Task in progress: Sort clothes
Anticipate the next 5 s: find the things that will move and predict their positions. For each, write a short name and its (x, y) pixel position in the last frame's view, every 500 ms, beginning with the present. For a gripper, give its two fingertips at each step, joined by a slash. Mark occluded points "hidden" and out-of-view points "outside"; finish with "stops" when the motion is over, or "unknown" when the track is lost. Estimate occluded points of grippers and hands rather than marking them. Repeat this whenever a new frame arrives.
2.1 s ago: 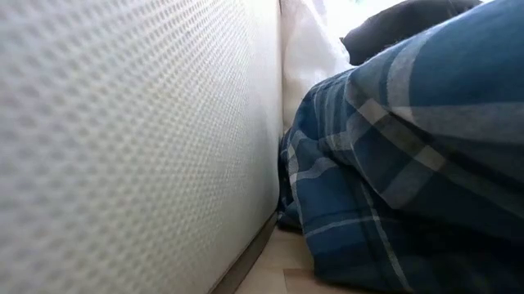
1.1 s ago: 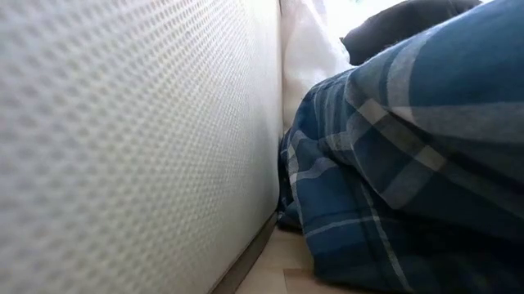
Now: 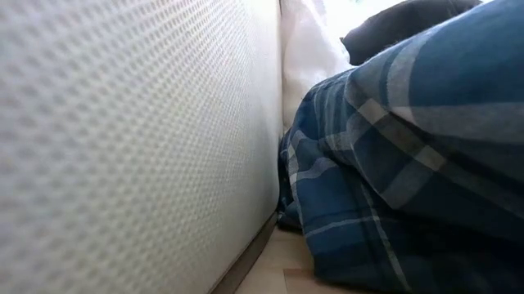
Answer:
black garment: (411, 42) (411, 47) (411, 52) (411, 56) (411, 56) (411, 56) (411, 56) (411, 56) (411, 56) (411, 56) hidden
robot gripper: outside outside outside (425, 5)/(431, 5) (436, 12)/(444, 11) (436, 11)/(444, 10) (437, 10)/(446, 9) (442, 13)/(451, 10) (446, 34)/(470, 30) (436, 56)/(466, 53) (438, 88)/(463, 84)

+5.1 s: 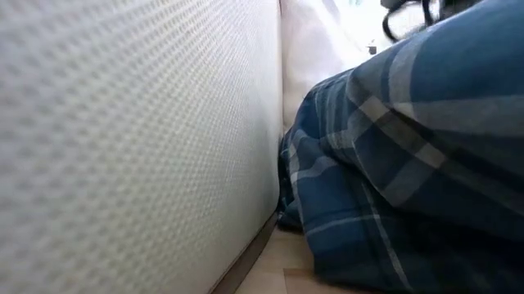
black garment: hidden hidden (403, 26) hidden hidden (332, 24) (327, 23) (323, 22) stops
robot gripper: (438, 94)/(463, 90) (442, 86)/(452, 84) outside outside outside outside outside outside outside outside outside

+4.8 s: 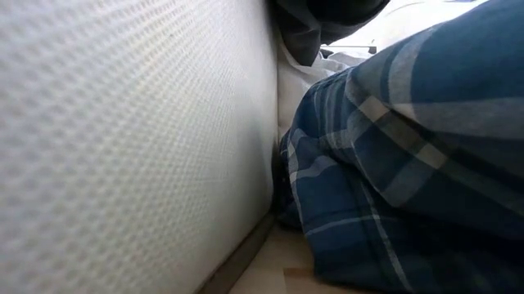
black garment: (323, 23) (318, 12) hidden hidden hidden hidden hidden hidden hidden hidden hidden
robot gripper: outside outside outside outside outside outside outside (344, 49)/(372, 62) (360, 94)/(395, 100) outside outside

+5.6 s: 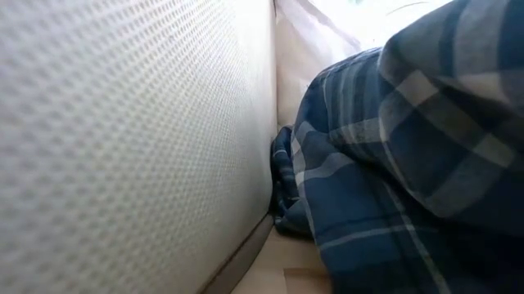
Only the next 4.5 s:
blue plaid shirt: (420, 157) (420, 157) (420, 157) (420, 157) (420, 157) (420, 157) (373, 148) (432, 142) hidden hidden

